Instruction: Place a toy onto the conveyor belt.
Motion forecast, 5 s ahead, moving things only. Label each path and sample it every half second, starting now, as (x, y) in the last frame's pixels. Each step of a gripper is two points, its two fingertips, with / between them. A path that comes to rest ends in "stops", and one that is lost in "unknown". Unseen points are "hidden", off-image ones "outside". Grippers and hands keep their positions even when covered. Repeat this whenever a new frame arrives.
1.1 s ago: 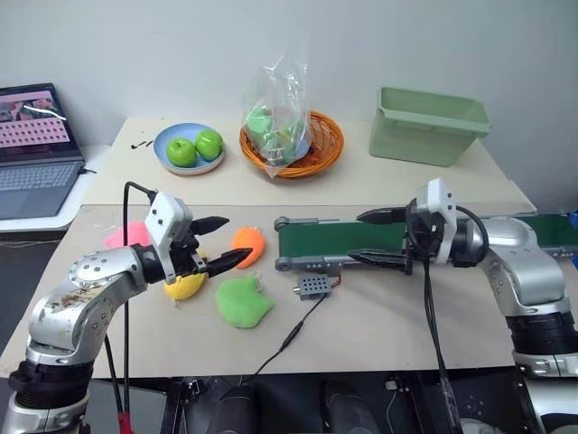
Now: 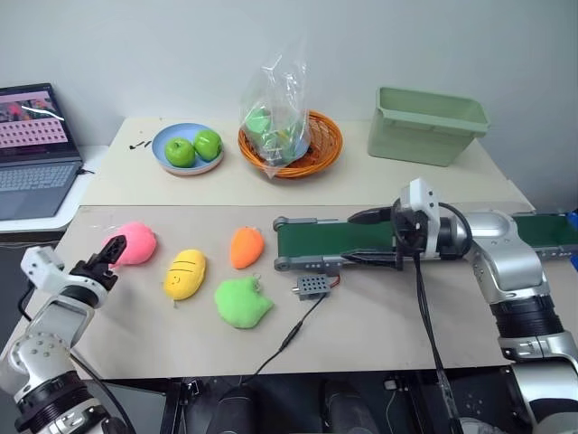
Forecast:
pink plush toy: (133, 243) (133, 243) (136, 241) (136, 230) (153, 206) (207, 193) (260, 193) (288, 200) (303, 222) (322, 229) (365, 229)
left gripper: (123, 235)/(126, 243) (124, 248)/(126, 255) (135, 240)/(135, 247) (142, 228)/(142, 234) (159, 211)/(159, 217) (209, 198)/(209, 202) (249, 189)/(253, 185) (280, 197)/(284, 192) (298, 215)/(300, 217) (307, 207)/(300, 237) (287, 191)/(288, 228)
right gripper: (347, 220)/(340, 256) (348, 215)/(342, 251) (353, 211)/(346, 247) (359, 209)/(352, 245) (359, 209)/(351, 244) (357, 208)/(349, 243) (359, 203)/(349, 238) (370, 201)/(358, 236) (380, 203)/(366, 238) (382, 202)/(367, 237) (379, 197)/(365, 232)

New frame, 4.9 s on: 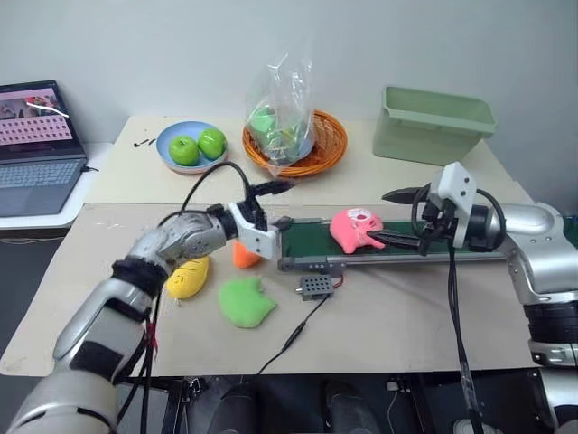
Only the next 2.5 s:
pink plush toy: (356, 230) (402, 227) (451, 227) (495, 226) (539, 225) (572, 222)
left gripper: (295, 184)/(294, 221) (252, 222)/(267, 258) (249, 212)/(269, 248) (253, 209)/(273, 244) (245, 206)/(268, 237) (247, 206)/(270, 237)
right gripper: (380, 198)/(366, 233) (375, 191)/(361, 228) (365, 189)/(354, 226) (364, 186)/(353, 224) stops

